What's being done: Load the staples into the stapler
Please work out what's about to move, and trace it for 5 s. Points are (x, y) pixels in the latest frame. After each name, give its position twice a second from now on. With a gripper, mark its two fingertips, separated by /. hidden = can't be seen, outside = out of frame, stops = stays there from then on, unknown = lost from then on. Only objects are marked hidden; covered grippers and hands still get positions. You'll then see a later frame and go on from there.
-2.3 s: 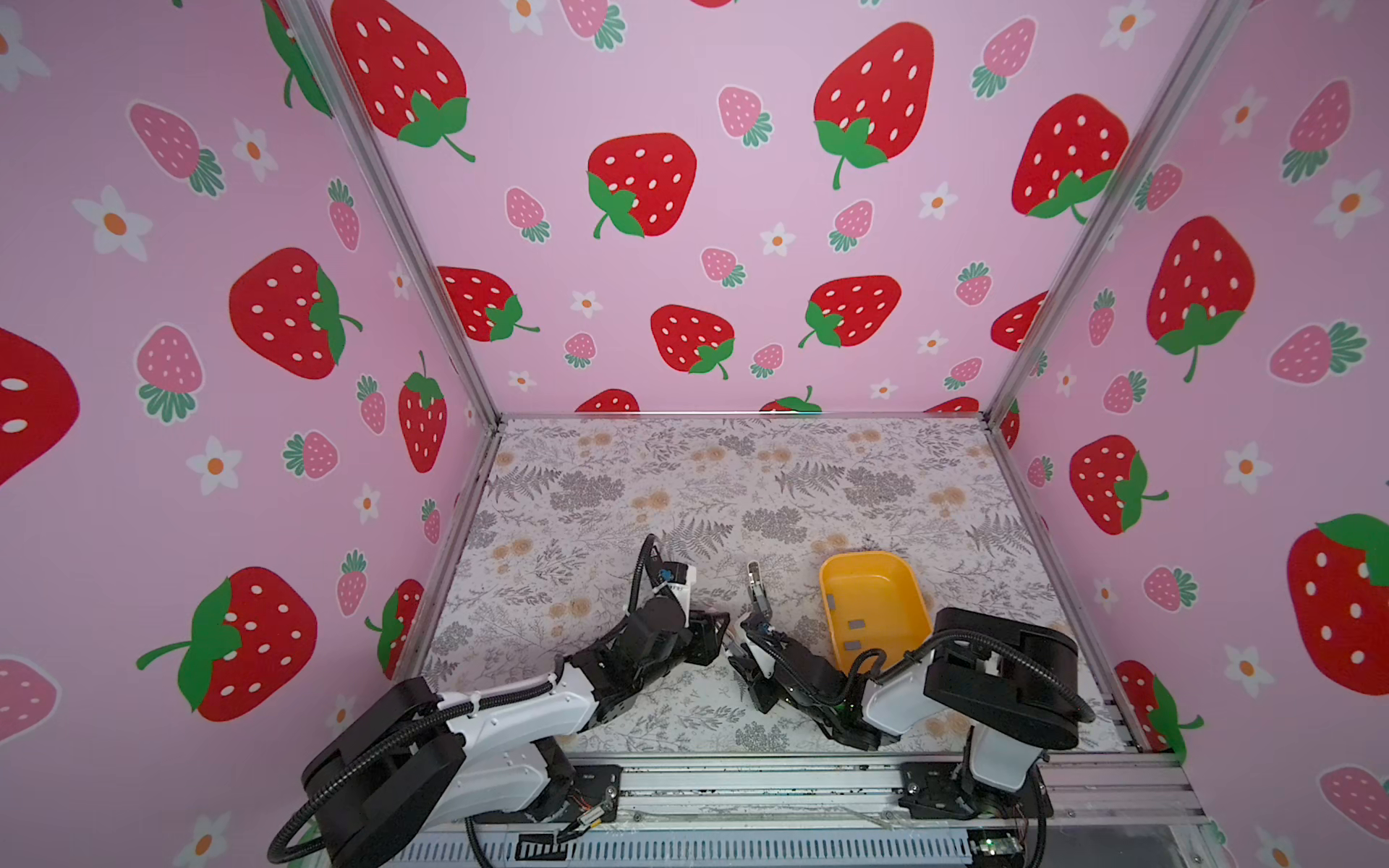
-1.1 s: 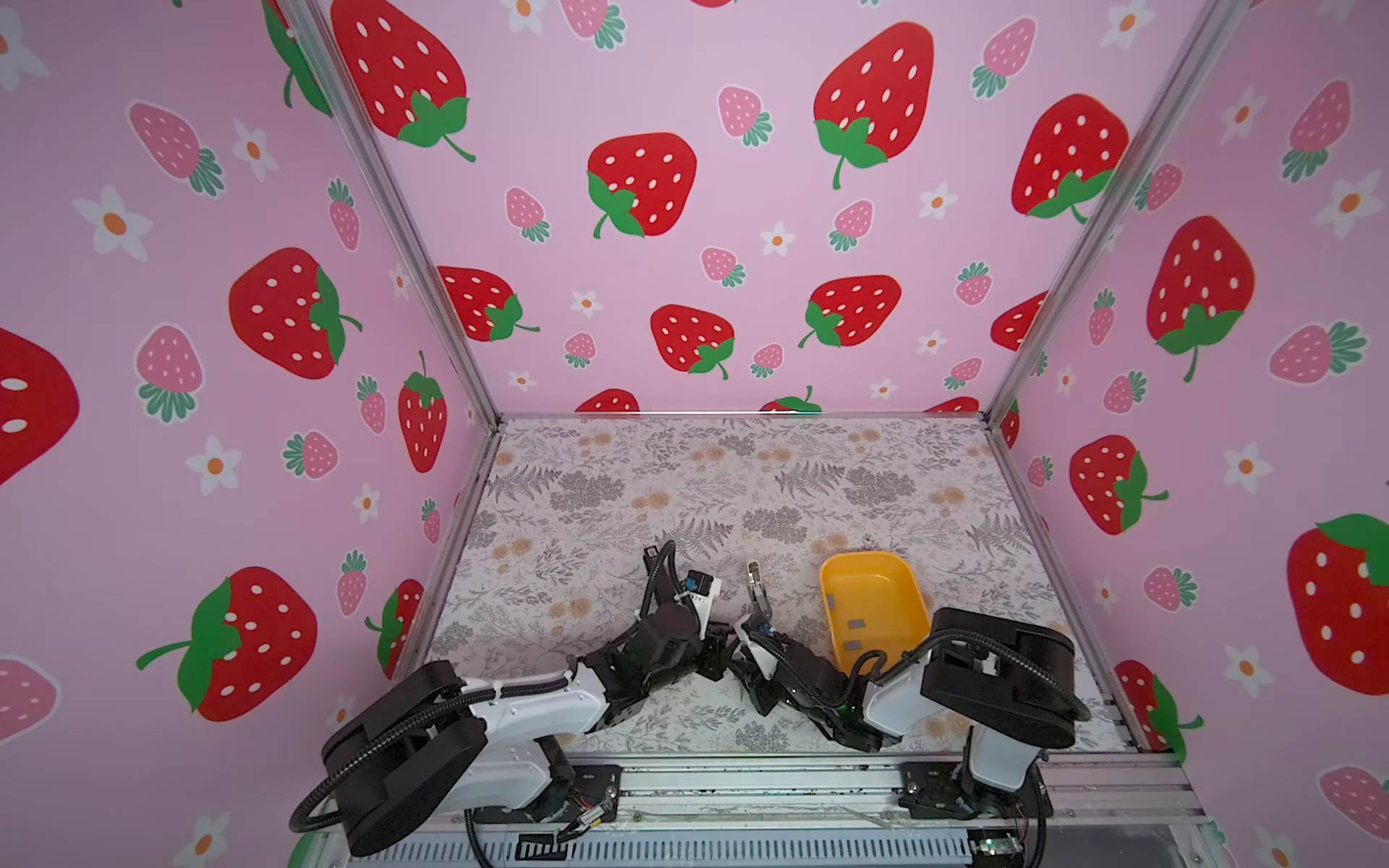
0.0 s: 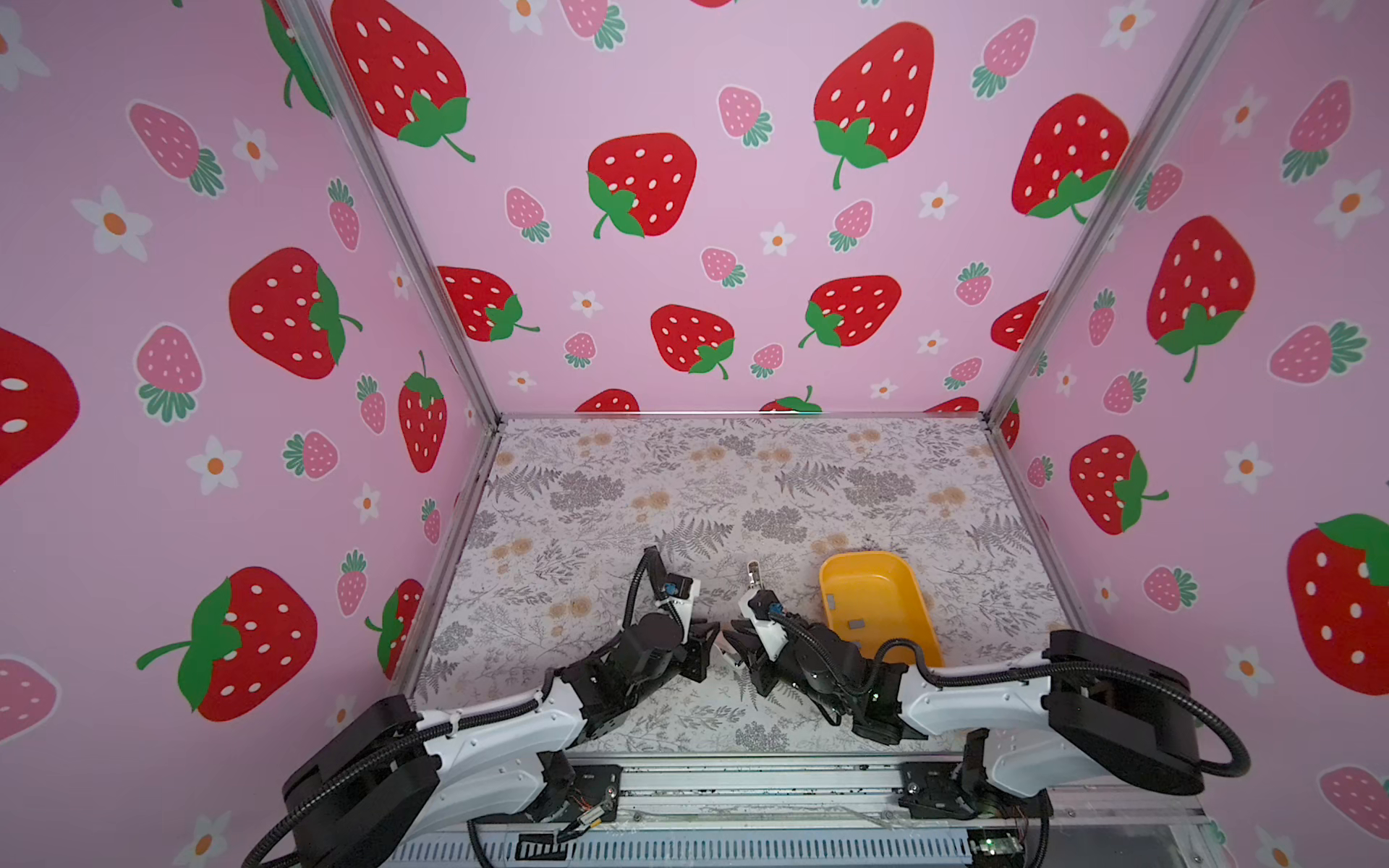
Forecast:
left gripper: (712, 623)/(718, 629) (712, 625)/(718, 631) (715, 630)/(722, 637) (718, 631)/(725, 639) (721, 631)/(727, 640) (722, 631)/(728, 640) (708, 626)/(716, 635) (667, 608)/(685, 618) (641, 601)/(666, 608) (620, 598)/(652, 600) (599, 595)/(638, 592)
right gripper: (725, 634)/(738, 621) (723, 639)/(736, 628) (724, 644)/(737, 633) (726, 645)/(739, 635) (727, 647)/(740, 636) (727, 647)/(740, 636) (727, 652)/(742, 639) (720, 658)/(741, 647) (712, 652)/(733, 642) (704, 642)/(723, 633) (697, 631)/(714, 625)

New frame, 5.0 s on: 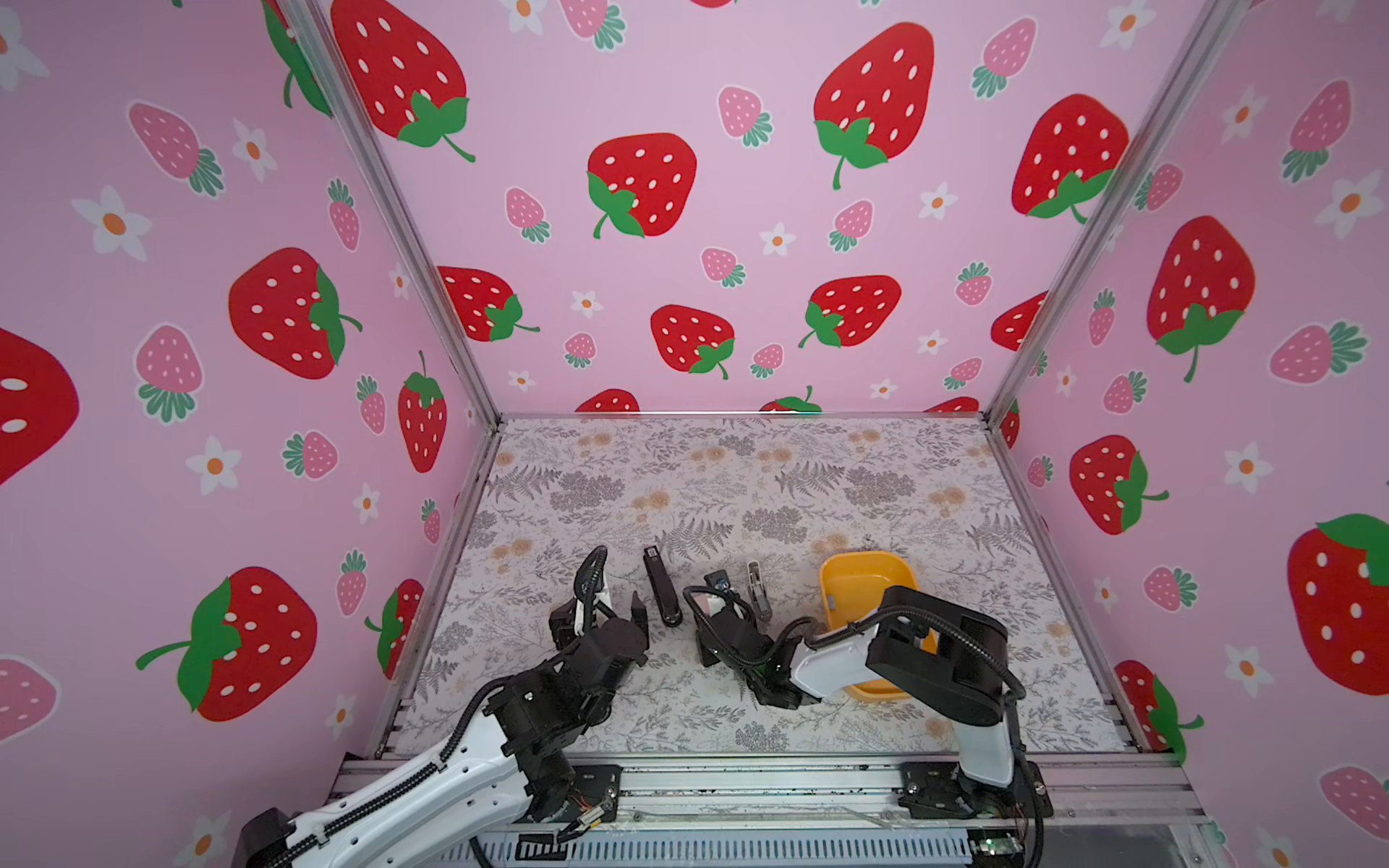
beige mini stapler: (757, 592) (757, 592) (757, 592) (757, 593) (755, 595) (746, 614) (738, 629) stops
left gripper: (599, 595)/(638, 592) (599, 595)/(638, 592) (599, 595)/(638, 592) (600, 595)/(639, 593) (603, 595)/(640, 595) (638, 602)/(670, 611) (667, 608)/(692, 616) (689, 605)/(707, 611) (706, 591)/(717, 598) (718, 585)/(729, 595) (730, 586)/(738, 593)
right gripper: (697, 631)/(714, 625) (694, 605)/(713, 597) (719, 607)/(743, 597) (743, 610)/(766, 603) (749, 612)/(766, 608) (741, 630)/(758, 622) (737, 647)/(754, 638) stops

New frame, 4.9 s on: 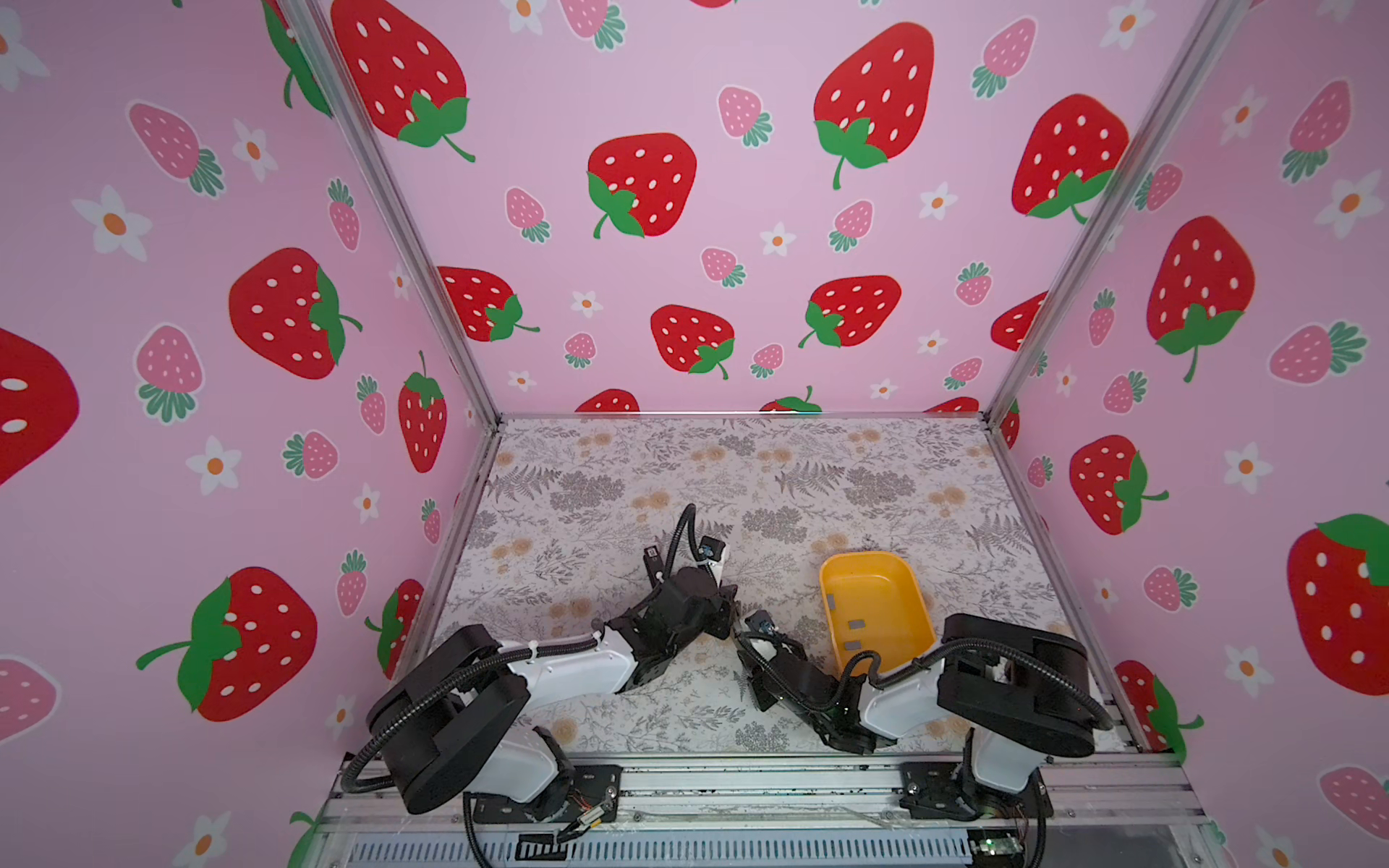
left gripper: (727, 584)/(736, 590) (737, 597)/(746, 606) (736, 621)/(744, 629) (737, 622)/(746, 631) (724, 621)/(735, 630) stops

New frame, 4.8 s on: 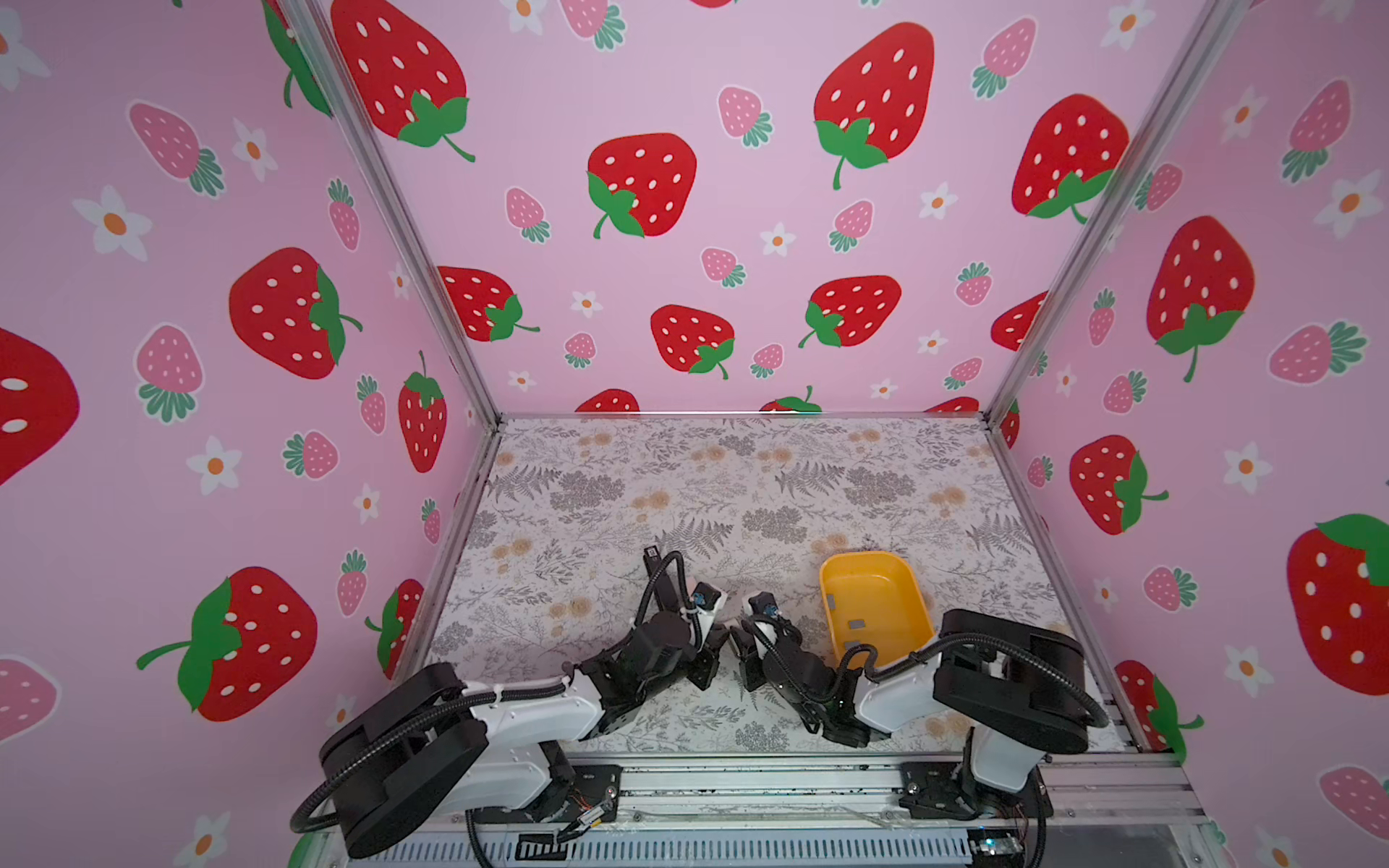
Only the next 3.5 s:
left gripper: (721, 625)/(729, 634) (721, 625)/(729, 634) (719, 624)/(728, 632) (718, 622)/(726, 631) (716, 621)/(725, 629) (648, 592)/(670, 595) (579, 564)/(615, 561) (538, 547)/(582, 540)
right gripper: (731, 634)/(747, 623) (729, 627)/(744, 618) (730, 628)/(745, 618) (731, 629)/(746, 618) (731, 629)/(747, 618) (812, 597)/(850, 596) (892, 564)/(954, 573) (940, 545)/(1016, 560)

